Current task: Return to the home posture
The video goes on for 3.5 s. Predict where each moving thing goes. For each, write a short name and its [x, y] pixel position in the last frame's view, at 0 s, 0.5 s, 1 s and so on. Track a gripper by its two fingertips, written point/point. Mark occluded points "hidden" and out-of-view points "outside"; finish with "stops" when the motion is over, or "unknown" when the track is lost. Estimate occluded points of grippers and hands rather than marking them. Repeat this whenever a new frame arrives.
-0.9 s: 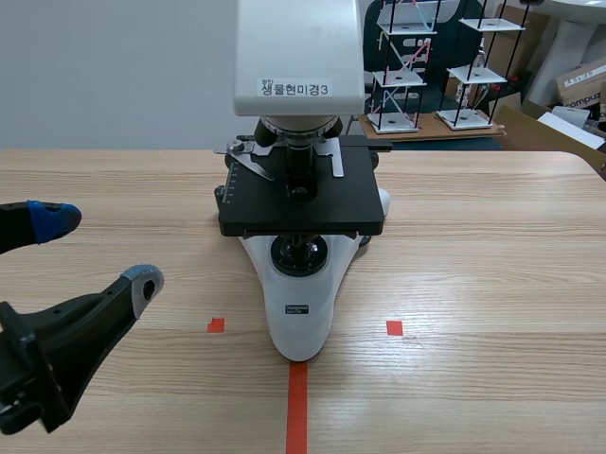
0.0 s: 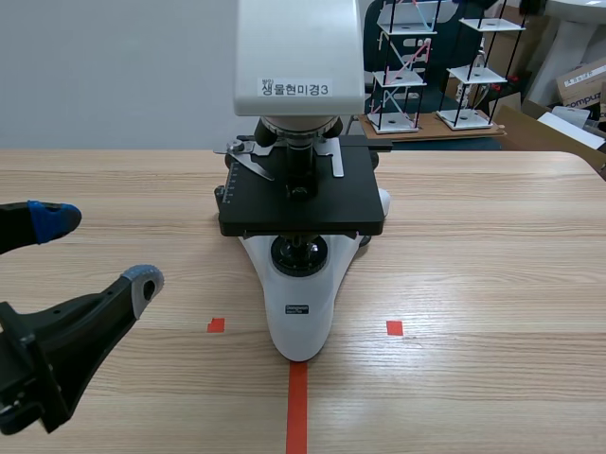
right gripper: outside [544, 0]/[475, 13] [562, 177]/[492, 221] [558, 225]/[480, 276] [555, 255]/[472, 309] stops

